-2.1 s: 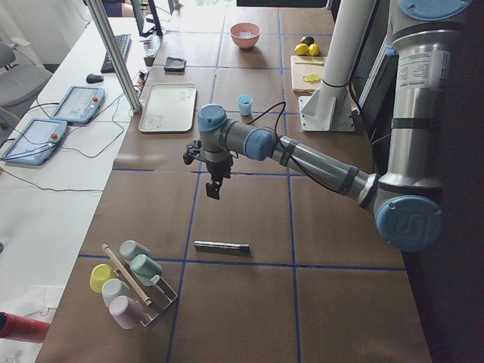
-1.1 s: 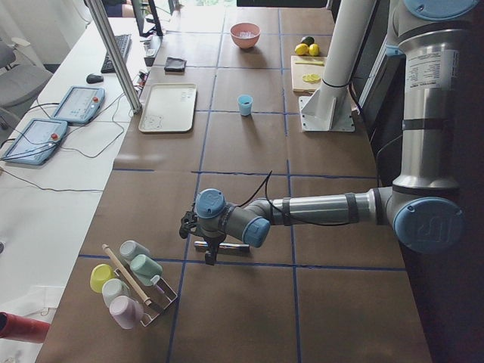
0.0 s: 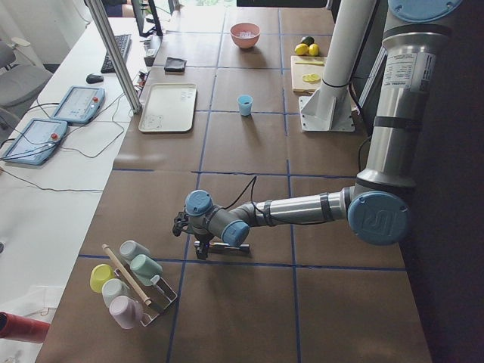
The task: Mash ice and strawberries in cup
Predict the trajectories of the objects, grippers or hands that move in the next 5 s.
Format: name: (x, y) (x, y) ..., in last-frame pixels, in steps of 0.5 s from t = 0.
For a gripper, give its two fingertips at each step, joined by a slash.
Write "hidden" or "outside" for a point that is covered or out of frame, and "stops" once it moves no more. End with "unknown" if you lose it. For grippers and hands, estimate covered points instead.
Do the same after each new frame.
steel muddler with black tip: (222, 247) hidden hidden hidden hidden hidden hidden hidden hidden hidden (245, 87)
robot's left gripper: (206, 256)/(212, 237) (209, 250)/(211, 242) (198, 214)/(201, 208) (188, 146)/(193, 142) (208, 92)/(213, 88) (223, 60)/(229, 58) (229, 38)/(235, 37) (235, 38)/(241, 37) (240, 50)/(245, 50) (238, 65)/(243, 65) (242, 75)/(248, 74)

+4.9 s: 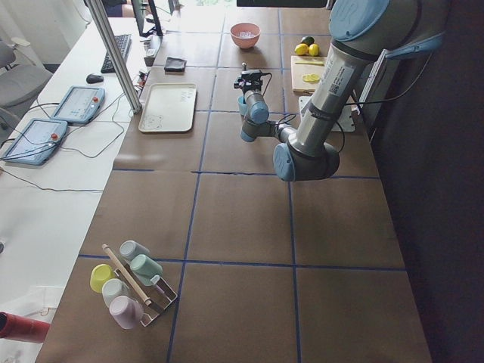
steel muddler with black tip: (245, 86) (246, 88) (239, 75) (237, 66) (236, 72) (234, 98) (228, 132) (222, 168) (220, 194) (223, 208) (226, 223)
robot's left gripper: (241, 73)/(247, 73) (243, 75)/(249, 74) (234, 64)/(239, 63) (230, 48)/(235, 46) (228, 61)/(233, 60) (222, 94)/(227, 92) (214, 124)/(217, 121) (205, 168)/(206, 164) (205, 215)/(206, 209) (208, 230)/(209, 224) (215, 235)/(216, 229)

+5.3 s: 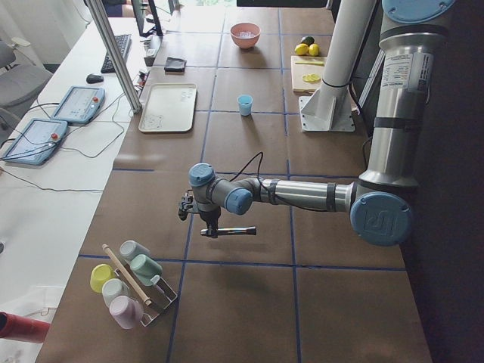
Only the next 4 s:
robot's left gripper: (216, 237)/(216, 231) (214, 238)/(215, 232) (214, 240)/(216, 228) (212, 241)/(216, 222) (206, 245)/(211, 224) (199, 261)/(206, 235) (204, 261)/(210, 234) stops

